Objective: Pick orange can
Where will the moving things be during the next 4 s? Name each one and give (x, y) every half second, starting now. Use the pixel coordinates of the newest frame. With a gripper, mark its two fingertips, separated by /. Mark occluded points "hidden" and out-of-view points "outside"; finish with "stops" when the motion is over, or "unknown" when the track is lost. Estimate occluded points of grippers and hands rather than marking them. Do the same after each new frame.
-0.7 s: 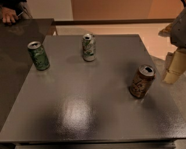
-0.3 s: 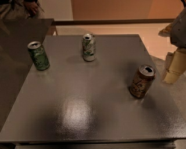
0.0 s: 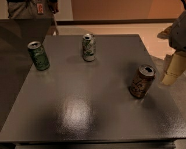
orange LaCroix can: (142, 81) (142, 81) (142, 81) (142, 81) (142, 81) (142, 80) (142, 73) (139, 64) (135, 50)
robot gripper: (162, 85)/(158, 36) (155, 91)/(151, 44) (151, 94)/(148, 50) (149, 94)/(146, 54) (147, 95)/(144, 58) (141, 86)/(138, 68) (141, 79)/(138, 62) (139, 70)/(136, 52) (135, 57)/(133, 38)

